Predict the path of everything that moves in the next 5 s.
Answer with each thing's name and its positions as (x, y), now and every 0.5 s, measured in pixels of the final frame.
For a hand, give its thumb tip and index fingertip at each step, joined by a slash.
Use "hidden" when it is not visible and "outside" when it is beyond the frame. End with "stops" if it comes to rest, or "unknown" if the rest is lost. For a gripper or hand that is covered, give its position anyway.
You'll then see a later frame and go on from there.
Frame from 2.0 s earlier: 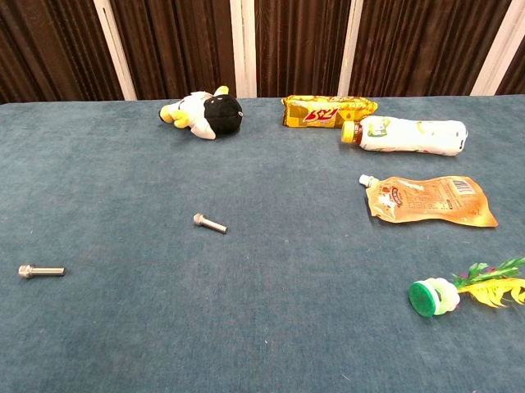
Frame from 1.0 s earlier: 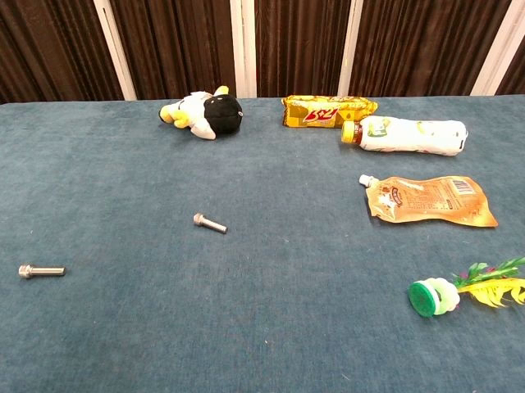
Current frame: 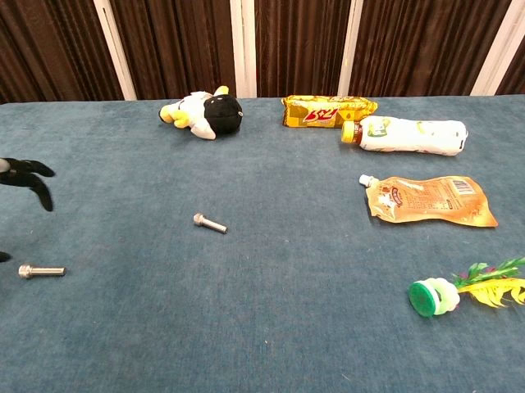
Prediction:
silver bolt: (41, 271) (41, 271) (41, 271) (41, 271) (42, 271) (43, 270) (43, 259) (53, 244) (67, 242) (65, 250) (58, 255)
black and silver robot hand: (9, 257)/(50, 210) (49, 273)/(76, 241) (58, 278)/(74, 257) (56, 279)/(68, 262) (58, 279)/(66, 266) (60, 280)/(66, 270) (53, 263)/(58, 252) (56, 242)/(59, 231) (67, 238)/(70, 228) (63, 244)/(66, 234) (52, 248)/(60, 237)

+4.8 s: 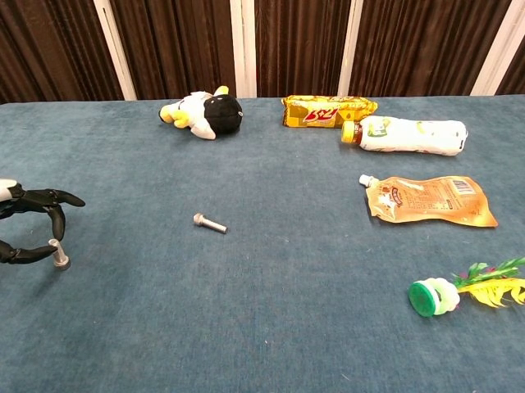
black and silver robot hand: (56, 248)/(59, 239) (47, 248)/(63, 233) (47, 231)/(71, 212) (75, 182)/(98, 162) (155, 162)/(175, 147) (187, 187)/(207, 173) (200, 213)/(220, 199) (208, 229)/(227, 216) (209, 232)/(226, 220) (211, 236)/(225, 225) (214, 238)/(224, 229)

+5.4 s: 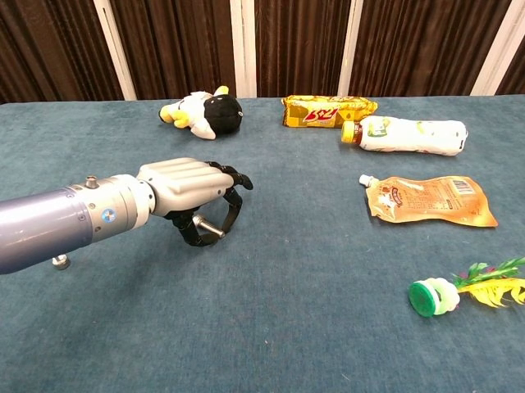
silver bolt: (208, 226) (211, 224) (215, 210) (224, 199) (233, 214) (235, 228) (227, 237) (215, 245) (217, 253) stops
black and silver robot hand: (217, 237)/(224, 231) (220, 233)/(226, 228) (223, 215)/(229, 209) (230, 199)/(235, 193) (238, 207)/(242, 201) (240, 221)/(244, 215) (231, 231)/(235, 224) (220, 237)/(224, 230) (213, 242)/(219, 234) (210, 235)/(224, 223) (195, 152)/(218, 128)

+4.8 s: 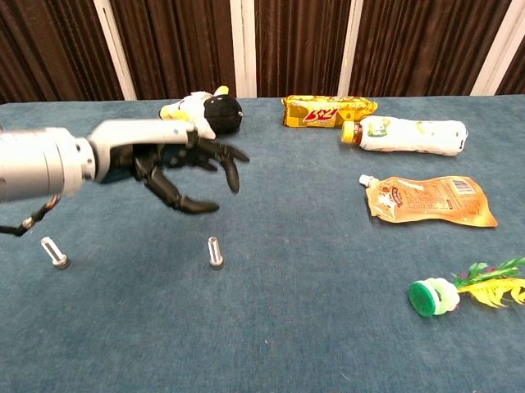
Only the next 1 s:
black and silver robot hand: (217, 207)/(235, 192) (162, 69)/(191, 33) outside

